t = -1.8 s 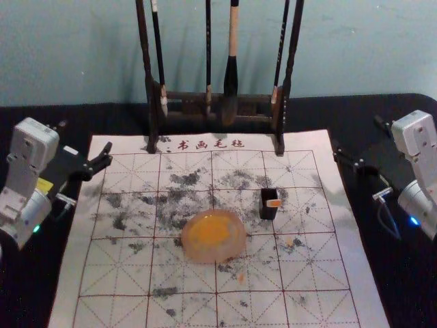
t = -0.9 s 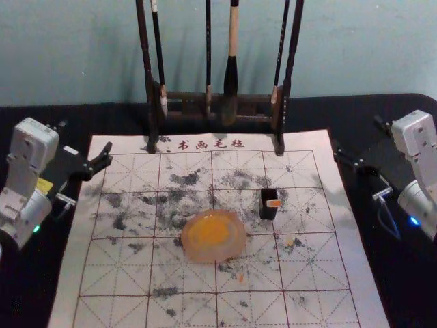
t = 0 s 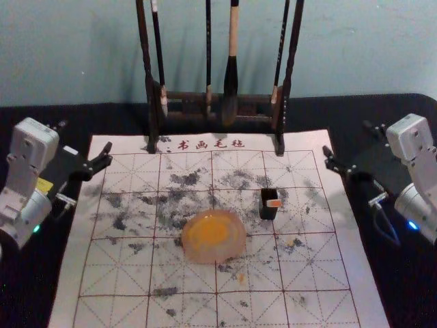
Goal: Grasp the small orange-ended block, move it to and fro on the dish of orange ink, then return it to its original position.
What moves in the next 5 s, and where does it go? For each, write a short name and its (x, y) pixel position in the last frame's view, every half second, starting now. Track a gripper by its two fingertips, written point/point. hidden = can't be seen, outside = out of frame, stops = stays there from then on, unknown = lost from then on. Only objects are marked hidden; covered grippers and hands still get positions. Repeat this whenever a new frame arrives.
robot's right gripper: (326, 146)/(364, 122) (295, 193)/(321, 155) (284, 219)/(302, 175) (275, 225)/(286, 179) (265, 215)/(275, 169) (269, 215)/(278, 170) (269, 215)/(278, 170) (269, 215)/(278, 170) (266, 219)/(274, 173) (266, 223)/(273, 177) (266, 222)/(273, 178)

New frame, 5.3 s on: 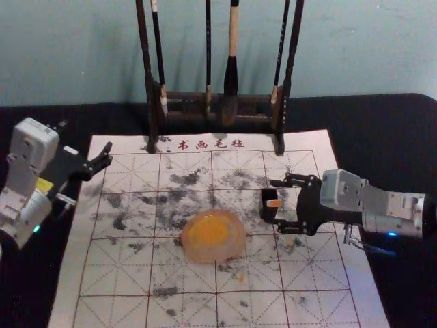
small orange ink stick: (272, 205) (272, 205) (273, 204) (272, 198) (274, 186) (267, 181) (243, 192) (223, 210) (217, 209) (214, 212) (214, 214)
robot's right gripper: (266, 217)/(271, 182) (268, 206)/(270, 193) (270, 203)/(271, 196) (271, 197)/(272, 190) (274, 185)/(275, 177) (271, 173)/(273, 166) (242, 184)/(243, 178) (224, 203)/(224, 197) (216, 203)/(216, 196) (211, 204)/(211, 197) (211, 206)/(211, 199)

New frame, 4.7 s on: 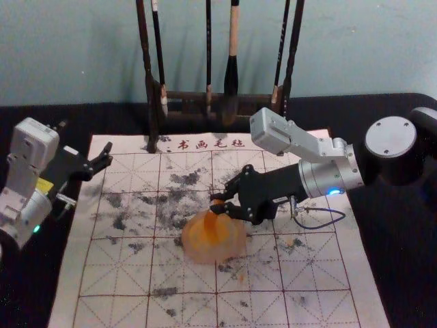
small orange ink stick: (213, 213) (214, 214) (221, 212) (222, 221) (223, 230) (213, 232) (206, 227) (208, 222) (213, 216) (221, 216) (225, 224)
robot's right gripper: (211, 206)/(211, 199) (213, 206)/(212, 199) (219, 204)/(218, 198) (226, 213)/(226, 206) (222, 224)/(222, 217) (211, 225)/(210, 218) (203, 219)/(202, 212) (204, 212)/(203, 206) (212, 209)/(211, 202) (220, 208)/(219, 201) (225, 218)/(225, 211)

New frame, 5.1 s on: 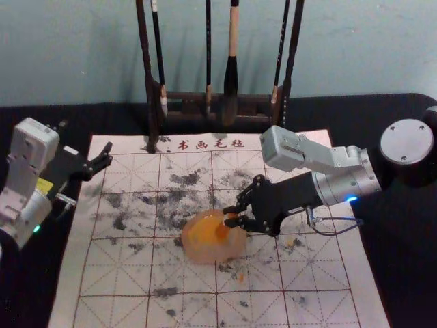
small orange ink stick: (226, 226) (216, 233) (206, 229) (206, 221) (213, 218) (215, 223) (218, 228) (218, 231) (210, 229) (209, 225) (211, 220)
robot's right gripper: (225, 220)/(224, 213) (215, 227)/(214, 219) (204, 223)/(203, 216) (204, 214)/(203, 207) (212, 210)/(211, 203) (221, 208)/(220, 201) (226, 217)/(225, 210) (216, 228)/(215, 220) (207, 224)/(206, 217) (205, 216)/(205, 209) (211, 211)/(210, 204)

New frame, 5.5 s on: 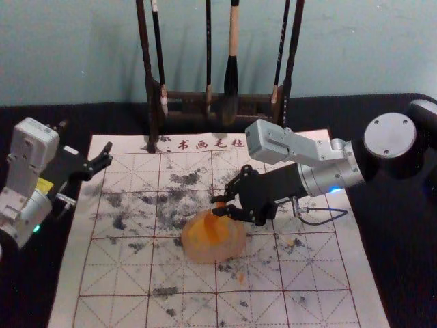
small orange ink stick: (214, 215) (235, 206) (255, 197) (276, 188) (282, 191) (277, 188) (274, 191) (273, 193) (273, 195) (273, 197) (273, 199)
robot's right gripper: (213, 209)/(213, 202) (218, 198)/(218, 191) (244, 179)/(244, 172) (277, 183)/(277, 176) (282, 187)/(282, 180) (276, 182)/(276, 175) (273, 185)/(273, 179) (270, 189)/(270, 183) (270, 191)/(270, 185) (268, 198)/(268, 179) (268, 207)/(268, 170)

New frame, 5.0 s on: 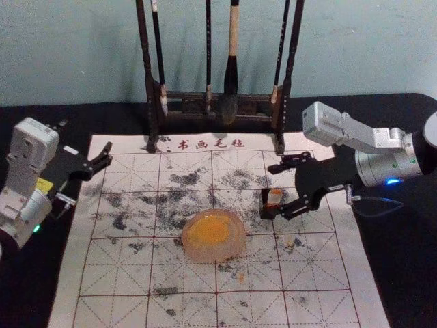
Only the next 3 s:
robot's right gripper: (268, 207)/(268, 170) (262, 152)/(280, 111) (289, 140)/(326, 113) (307, 158)/(346, 140) stops

